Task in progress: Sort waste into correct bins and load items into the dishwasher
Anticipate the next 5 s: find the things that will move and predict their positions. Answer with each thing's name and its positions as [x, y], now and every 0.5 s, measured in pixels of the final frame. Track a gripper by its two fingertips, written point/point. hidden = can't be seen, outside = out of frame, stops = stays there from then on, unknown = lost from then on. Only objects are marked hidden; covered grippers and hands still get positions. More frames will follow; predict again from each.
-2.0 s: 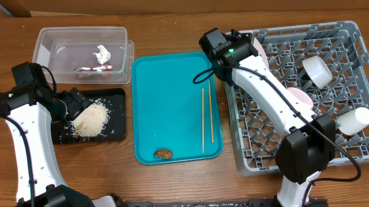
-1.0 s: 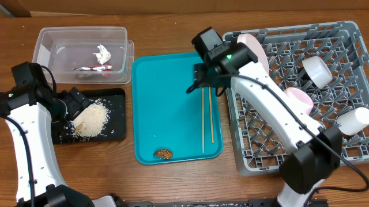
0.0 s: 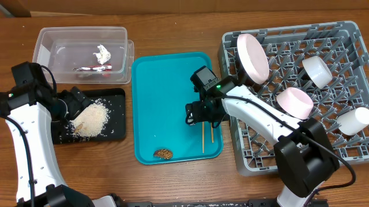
wooden chopstick: [203, 121] [203, 121] [203, 121] [201, 121] [198, 121] [203, 121] [223, 117] [244, 113] [244, 116] [244, 118] hidden
robot's right gripper: [190, 121]/[213, 118] [186, 127]/[208, 125] [192, 130]/[208, 129] [198, 130]/[202, 129] [199, 130]/[200, 130] [199, 130]/[199, 130] [220, 128]/[220, 128] [248, 120]/[248, 120] [247, 121]/[247, 121] [244, 123]/[246, 123] [242, 123]/[251, 122]

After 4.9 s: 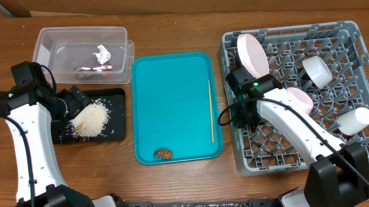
wooden chopstick: [211, 111] [211, 111] [211, 111] [211, 111] [209, 111] [206, 111] [204, 112] [205, 117] [221, 99] [248, 98] [246, 111]
robot's left gripper: [66, 126]/[87, 103] [66, 126]/[87, 103] [66, 126]/[87, 103] [66, 126]/[87, 103] [66, 126]/[87, 103] [65, 126]/[87, 103] [65, 126]/[87, 103] [65, 126]/[87, 103] [65, 126]/[87, 102] [93, 110]/[119, 94] [131, 111]/[159, 106]
robot's right gripper: [242, 123]/[251, 122] [242, 124]/[254, 122] [234, 106]/[254, 103] [201, 102]/[220, 97] [195, 117]/[213, 114] [205, 119]/[211, 118] [205, 120]/[207, 120] [207, 125]/[207, 125] [219, 109]/[219, 109] [251, 109]/[251, 109] [249, 121]/[249, 121]

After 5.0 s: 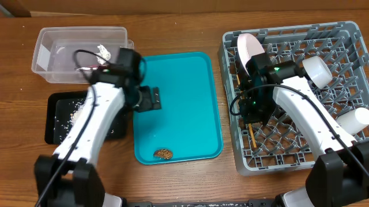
wooden chopstick: [246, 111] [244, 114] [241, 121] stops
robot's left gripper: [131, 111]/[159, 106] [143, 115]/[171, 114] [143, 115]/[171, 114] [143, 115]/[171, 113] [143, 115]/[171, 113] [142, 119]/[170, 119] [148, 137]/[177, 138] [149, 154]/[176, 154] [151, 156]/[174, 156] [159, 155]/[167, 155] [160, 154]/[167, 154]
robot's right gripper: [249, 121]/[249, 121] [247, 124]/[247, 124] [246, 127]/[249, 126] [242, 129]/[251, 127] [243, 130]/[252, 129] [245, 103]/[265, 103] [266, 94]/[296, 101] stops

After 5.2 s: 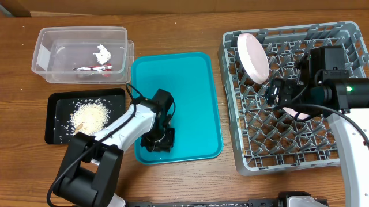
robot's left gripper: [162, 151]/[168, 151] [149, 121]/[155, 121] [98, 101]/[102, 98] [74, 104]/[78, 100] [74, 114]/[78, 111] [68, 116]/[75, 111] [63, 118]/[79, 106] [67, 87]/[86, 73] [103, 121]/[127, 113] [110, 113]/[137, 107] [101, 138]/[135, 132]
robot's right gripper: [266, 95]/[296, 102] [266, 95]/[297, 103] [266, 96]/[297, 103] [266, 96]/[297, 104] [266, 97]/[297, 105] [266, 97]/[297, 105] [266, 97]/[297, 105] [264, 78]/[293, 84] [254, 91]/[282, 95] [260, 92]/[290, 96] [275, 107]/[309, 107]

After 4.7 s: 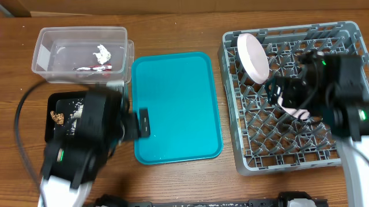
robot's left gripper: [112, 119]/[146, 116] [98, 134]/[133, 126] stops
robot's right gripper: [267, 87]/[299, 89] [274, 111]/[308, 112] [273, 110]/[306, 111] [273, 110]/[306, 111] [272, 107]/[305, 106] [265, 112]/[297, 105] [270, 114]/[302, 108] [268, 116]/[299, 115] stops

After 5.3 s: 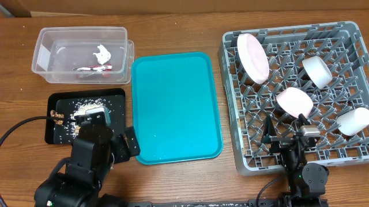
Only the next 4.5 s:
robot's left gripper: [98, 137]/[132, 129] [93, 117]/[126, 112] [98, 114]/[130, 113] [110, 120]/[141, 124] stops

